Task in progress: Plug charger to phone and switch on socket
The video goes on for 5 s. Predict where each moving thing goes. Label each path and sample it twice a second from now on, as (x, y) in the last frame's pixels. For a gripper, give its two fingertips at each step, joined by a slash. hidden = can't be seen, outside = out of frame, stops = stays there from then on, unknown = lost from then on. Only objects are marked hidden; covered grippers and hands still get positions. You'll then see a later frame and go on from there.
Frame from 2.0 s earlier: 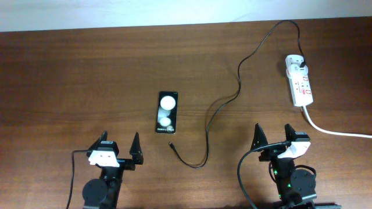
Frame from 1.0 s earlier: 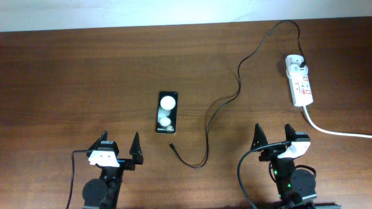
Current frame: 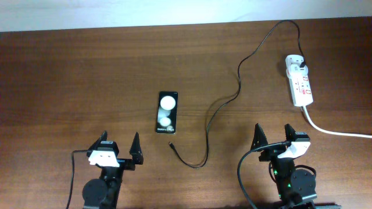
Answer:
robot's left gripper: (107, 132)/(137, 133) (107, 132)/(136, 133) (95, 129)/(126, 127) (89, 95)/(125, 94) (127, 87)/(141, 87) (157, 103)/(179, 107) (155, 110)/(179, 114) (156, 112)/(180, 115) (157, 114)/(179, 113) (159, 112)/(184, 114) (161, 112)/(182, 115)

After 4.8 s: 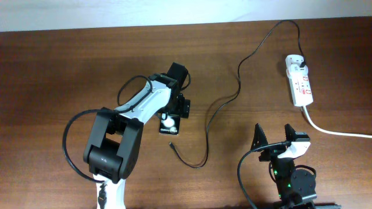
black Galaxy phone: (171, 113) (169, 115) (166, 110) (163, 102) (162, 98) (162, 98) (163, 98) (163, 98) (162, 97) (159, 78) (155, 72)
robot's left gripper: (159, 112)/(183, 115) (163, 112)/(181, 115) (154, 108)/(171, 109) (156, 100)/(167, 96) (158, 99)/(168, 95) (158, 99)/(168, 95) (158, 99)/(168, 95) (159, 99)/(169, 95) (158, 98)/(169, 94) (162, 76)/(162, 75) (159, 63)/(159, 64)
robot's right gripper: (258, 125)/(286, 125) (258, 125)/(286, 125) (258, 125)/(286, 125) (258, 125)/(286, 125) (256, 127)/(284, 124) (234, 97)/(261, 94) (180, 114)/(199, 111) (158, 104)/(173, 103) (164, 102)/(164, 102) (162, 85)/(162, 85) (156, 79)/(156, 79)

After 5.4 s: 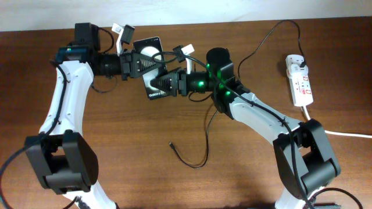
black Galaxy phone: (152, 68) (160, 100) (164, 119) (167, 123) (168, 123) (165, 114) (157, 99) (149, 97) stops
robot's left gripper: (160, 61)/(160, 62) (162, 95)/(162, 95) (167, 117)/(171, 118) (169, 116)/(171, 117) (168, 118)/(173, 118) (170, 119)/(171, 119) (155, 92)/(155, 91) (155, 95)/(155, 95) stops
robot's right gripper: (152, 83)/(157, 79) (186, 104)/(202, 109) (222, 115)/(248, 118) (223, 114)/(249, 117) (223, 114)/(249, 117) (223, 115)/(249, 118) (199, 127)/(221, 122) (195, 133)/(199, 132) (191, 134)/(192, 133) (176, 151)/(181, 145) (173, 159)/(179, 151)

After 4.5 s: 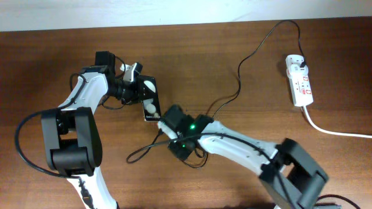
black Galaxy phone: (150, 99) (150, 99) (150, 99) (150, 98) (149, 97) (147, 95) (145, 94) stops
black charger cable: (237, 96) (237, 96) (237, 96) (236, 95) (236, 92) (234, 92) (232, 91) stops
robot's left gripper: (155, 95)/(155, 95) (155, 95)/(155, 95) (155, 95)/(155, 95) (155, 95)/(155, 95) (154, 93)/(154, 93) (149, 93)/(149, 92) (149, 90)/(149, 89) stops
robot's right gripper: (176, 151)/(181, 145) (173, 159)/(179, 151) (173, 154)/(177, 149) (175, 151)/(175, 151) (173, 145)/(173, 145) (159, 133)/(159, 133) (154, 128)/(154, 128) (152, 127)/(152, 127) (153, 130)/(153, 130) (156, 126)/(156, 126) (157, 125)/(157, 125)

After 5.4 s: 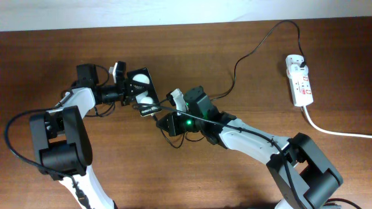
black Galaxy phone: (144, 92) (144, 92) (142, 91) (141, 89) (143, 89) (146, 92) (151, 97) (159, 106) stops
robot's left gripper: (150, 87)/(150, 87) (149, 87)/(149, 87) (148, 86)/(148, 86) (147, 85)/(147, 84) (147, 84)/(147, 83) (152, 87)/(152, 86) (159, 91)/(159, 91) (163, 100)/(163, 100) (159, 106)/(161, 105) (157, 106)/(163, 103) (156, 106)/(164, 102)
robot's right gripper: (158, 124)/(158, 124) (158, 124)/(158, 123) (154, 123)/(154, 123) (153, 120)/(153, 120) (152, 118)/(152, 118) (145, 111)/(166, 107) (189, 124)/(213, 125) (200, 135)/(226, 136) stops

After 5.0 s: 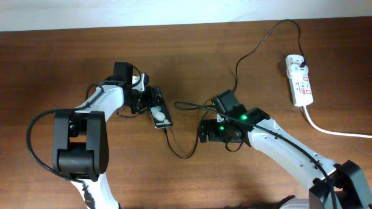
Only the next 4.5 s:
robot's left gripper: (156, 106)/(164, 102) (156, 106)/(164, 102) (155, 107)/(165, 102) (155, 107)/(165, 101) (154, 106)/(166, 100) (154, 106)/(167, 99) (151, 105)/(169, 96) (139, 106)/(156, 94) (136, 106)/(152, 93) (118, 103)/(134, 89)

